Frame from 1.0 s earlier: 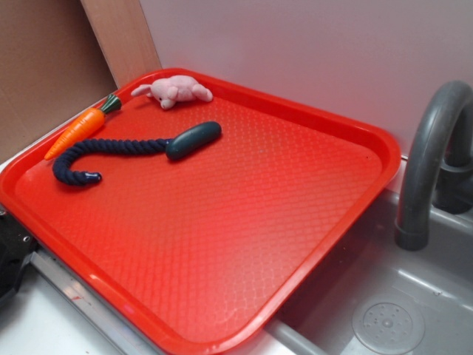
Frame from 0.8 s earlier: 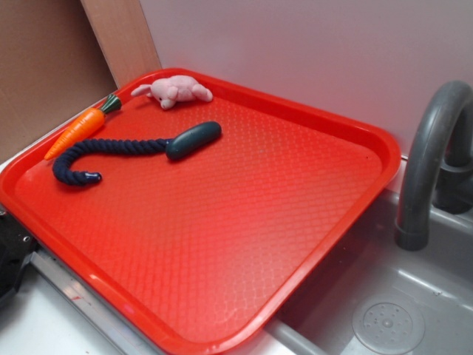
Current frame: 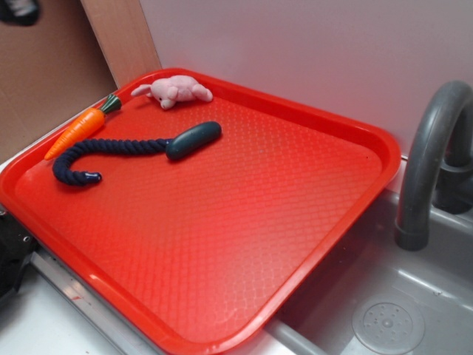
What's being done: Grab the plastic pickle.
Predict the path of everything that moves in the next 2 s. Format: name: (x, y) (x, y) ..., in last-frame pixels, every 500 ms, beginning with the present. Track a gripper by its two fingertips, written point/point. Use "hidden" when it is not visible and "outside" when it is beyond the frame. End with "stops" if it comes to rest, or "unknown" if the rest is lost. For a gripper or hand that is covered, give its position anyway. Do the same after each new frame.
dark green plastic pickle: (194, 141) (194, 141) (194, 141) (192, 143) (170, 152)
robot's right gripper: outside/(20, 26) (104, 75)/(127, 78) (159, 124)/(186, 135) (186, 159)/(204, 176) (174, 151)/(193, 166)

